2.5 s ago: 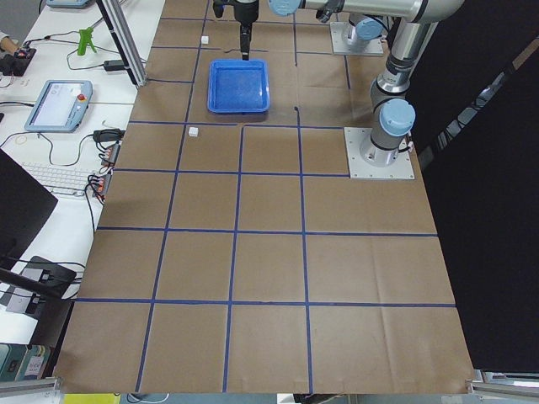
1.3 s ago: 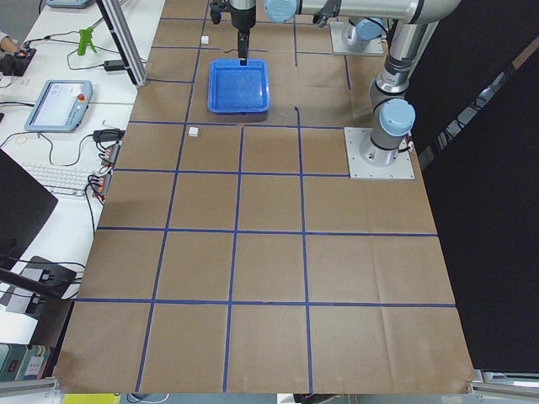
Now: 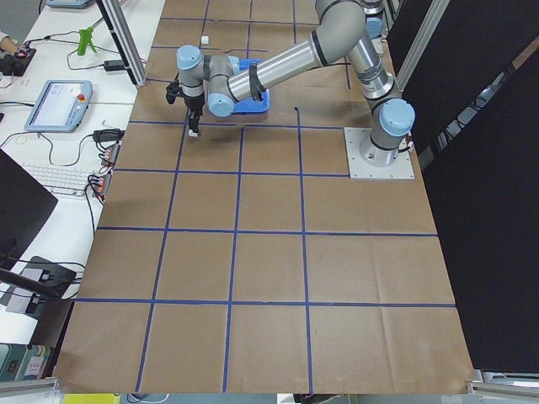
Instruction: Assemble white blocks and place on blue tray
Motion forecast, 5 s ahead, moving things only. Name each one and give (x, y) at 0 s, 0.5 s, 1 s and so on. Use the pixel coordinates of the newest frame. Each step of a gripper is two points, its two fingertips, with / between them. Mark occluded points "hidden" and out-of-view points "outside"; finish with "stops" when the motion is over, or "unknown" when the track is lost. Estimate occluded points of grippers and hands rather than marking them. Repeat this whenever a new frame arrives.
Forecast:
white block: (193, 131) (193, 131) (194, 125) (195, 119) (203, 107) (224, 85) (234, 86) (240, 88) stops
white block: (205, 40) (205, 40) (205, 40) (205, 40) (205, 40) (205, 40) (205, 40) (205, 40) (205, 40) (204, 33) (202, 24)
robot's left gripper: (196, 132)/(200, 116) (195, 140)/(199, 124) (194, 140)/(197, 128) (193, 134)/(196, 129) (202, 108)/(207, 103) (221, 90)/(228, 88) (234, 86)/(242, 86) (238, 92)/(245, 92) (237, 93)/(247, 92) (231, 81)/(251, 81) (235, 60)/(257, 58)
robot's right gripper: outside outside outside (213, 9)/(195, 9) (212, 25)/(194, 25) (215, 34)/(197, 33) (218, 40)/(202, 40) (215, 41)/(202, 40) (211, 41)/(204, 41) (209, 39)/(202, 39) (207, 27)/(200, 26)

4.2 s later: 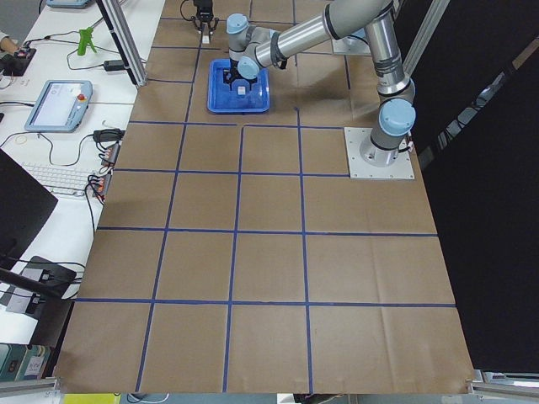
white block: (205, 40) (203, 30) (206, 25) (218, 25) (225, 45) (232, 66) (238, 81) (240, 84) stops
robot's left gripper: (234, 90)/(249, 90) (232, 74)/(253, 73) (238, 56)/(260, 52) (244, 57)/(265, 49) (249, 60)/(260, 45) (247, 63)/(249, 46) stops
robot's right gripper: (210, 41)/(204, 41) (208, 36)/(201, 35) (209, 24)/(202, 23) (223, 29)/(216, 28) (230, 52)/(223, 51) (239, 73)/(232, 71) (242, 84)/(235, 82) (245, 88)/(238, 86) stops

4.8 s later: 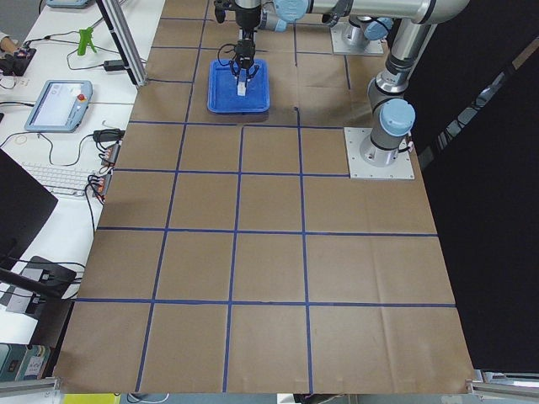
robot's right gripper: (246, 88)/(239, 87) (247, 89)/(240, 87) (247, 89)/(240, 88) (247, 89)/(240, 88) (248, 89)/(239, 88) (250, 88)/(236, 85) (246, 78)/(227, 74) (239, 51)/(221, 47) (244, 23)/(228, 18) (252, 5)/outside outside

